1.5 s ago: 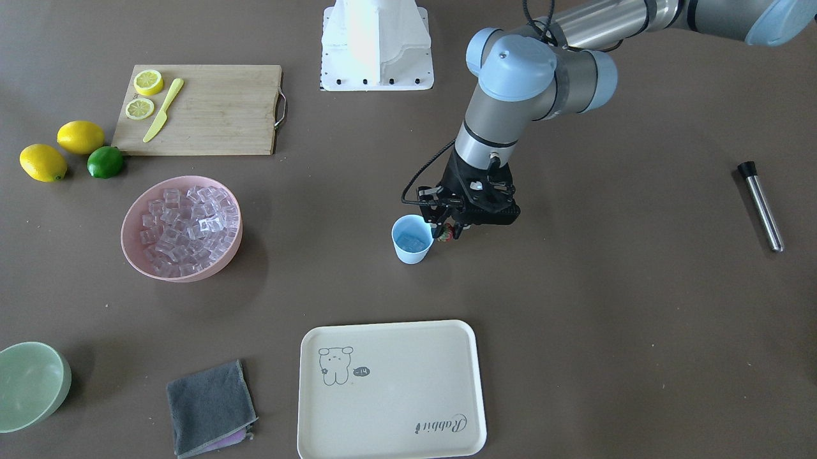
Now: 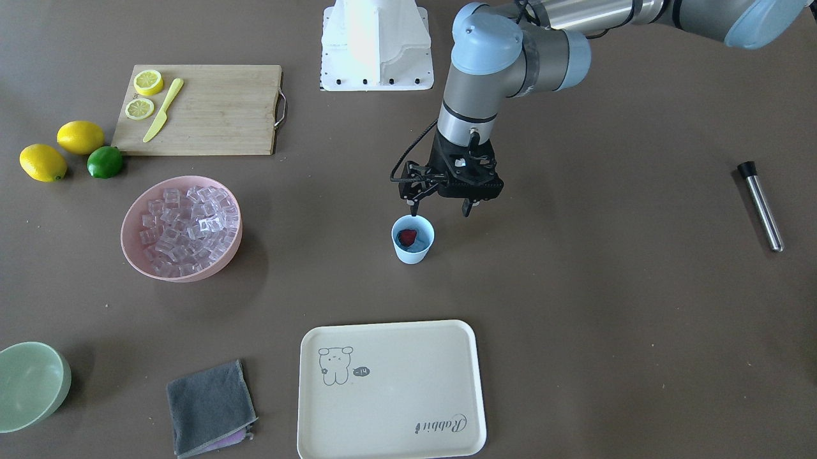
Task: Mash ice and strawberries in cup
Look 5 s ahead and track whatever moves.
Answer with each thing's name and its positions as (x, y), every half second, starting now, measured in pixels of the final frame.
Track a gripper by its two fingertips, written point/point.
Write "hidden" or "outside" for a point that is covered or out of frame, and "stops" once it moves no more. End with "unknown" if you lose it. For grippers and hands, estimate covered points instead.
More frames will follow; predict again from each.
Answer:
steel muddler with black tip: (761, 207) (761, 207) (761, 207) (761, 207) (761, 207) (761, 207) (761, 207) (761, 207) (756, 215) (738, 234) (627, 231)
robot's left gripper: (461, 213)/(413, 212) (603, 218)/(557, 218) (753, 215)/(706, 211) (795, 198)/(751, 194) (795, 196)/(755, 195) (790, 213)/(751, 211) (786, 224)/(748, 222) (776, 226)/(754, 224) (769, 230)/(756, 228) (749, 259)/(734, 255) (647, 287)/(629, 281)

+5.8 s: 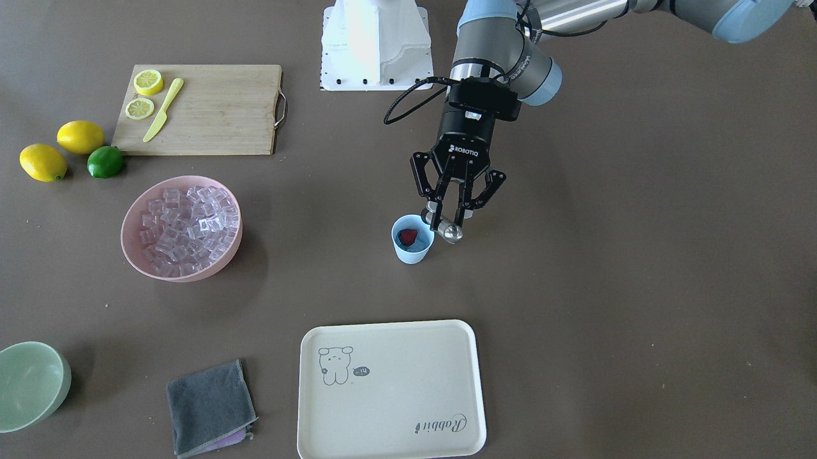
steel muddler with black tip: (442, 226) (431, 215) (433, 219) (435, 223) (431, 222) (426, 221) (421, 221) (419, 223) stops
robot's left gripper: (453, 236)/(435, 232) (443, 222)/(425, 219) (437, 225)/(419, 222) (450, 227)/(431, 225) (451, 211)/(432, 211) (438, 215)/(420, 216) (434, 223)/(416, 223) (434, 230)/(417, 231) (432, 233)/(415, 234) stops

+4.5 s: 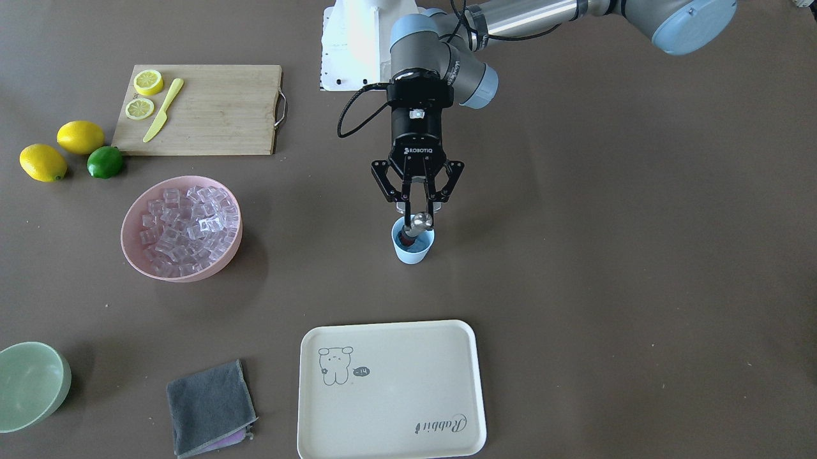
steel muddler with black tip: (414, 228) (419, 229) (425, 231) (447, 237) (472, 244) (596, 237) (726, 222) (753, 208) (777, 196) (773, 205) (772, 207)
robot's left gripper: (428, 229)/(409, 229) (428, 233)/(411, 233) (438, 236)/(421, 236) (435, 235)/(417, 234) (456, 241)/(437, 237) (615, 279)/(599, 275) (740, 244)/(727, 242) (769, 215)/(756, 214) (791, 216)/(778, 216) (797, 218)/(781, 218) (808, 218)/(765, 217)

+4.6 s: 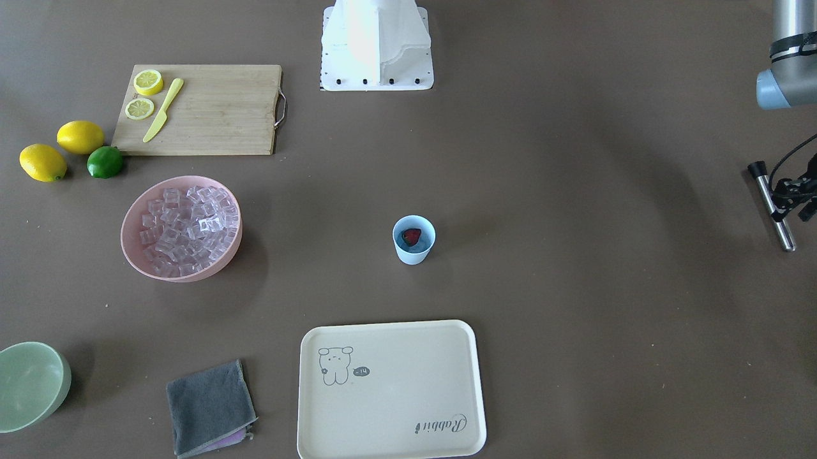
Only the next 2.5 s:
robot's left gripper: (798, 219)/(779, 219) (805, 217)/(763, 215) outside outside outside outside

